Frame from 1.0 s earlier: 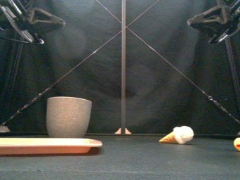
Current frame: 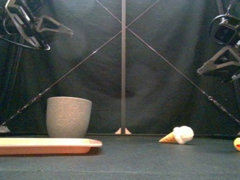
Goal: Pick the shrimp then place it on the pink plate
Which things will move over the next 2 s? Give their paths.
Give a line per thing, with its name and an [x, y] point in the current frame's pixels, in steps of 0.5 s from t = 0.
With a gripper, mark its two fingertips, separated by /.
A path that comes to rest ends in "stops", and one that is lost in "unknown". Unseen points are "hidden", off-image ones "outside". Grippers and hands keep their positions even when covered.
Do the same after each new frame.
right gripper: [198, 71]/[199, 73] [206, 79]/[208, 80] [228, 108]/[225, 106] outside outside

